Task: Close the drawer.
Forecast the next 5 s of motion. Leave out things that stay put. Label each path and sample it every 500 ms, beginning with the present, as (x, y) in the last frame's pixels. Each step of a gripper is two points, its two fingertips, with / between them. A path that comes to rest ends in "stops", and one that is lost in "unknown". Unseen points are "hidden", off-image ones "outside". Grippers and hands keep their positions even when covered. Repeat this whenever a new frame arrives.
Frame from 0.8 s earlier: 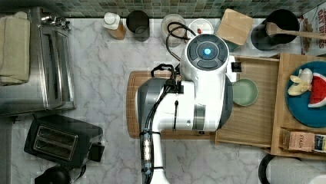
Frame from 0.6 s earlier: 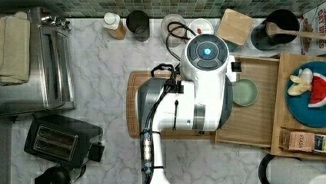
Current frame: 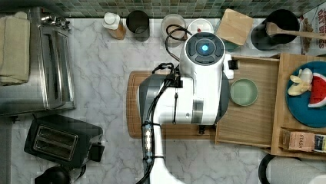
wooden drawer with black handle: (247, 100) (247, 100) (247, 100) (247, 100) (247, 100) (247, 100) (247, 100) (254, 101) (266, 102) (278, 103) (290, 104)
small green bowl: (244, 92) (244, 92) (244, 92) (244, 92) (244, 92) (244, 92) (244, 92) (251, 93) (263, 94) (273, 95) hidden
gripper: (194, 86)/(190, 83) (189, 77)/(185, 75) (192, 80)/(188, 79) (196, 80)/(191, 79) (191, 78)/(187, 77) (190, 85)/(186, 85) (193, 89)/(189, 88) (205, 91)/(201, 90) (219, 93)/(214, 94) (236, 97)/(232, 97) (257, 99)/(253, 99)

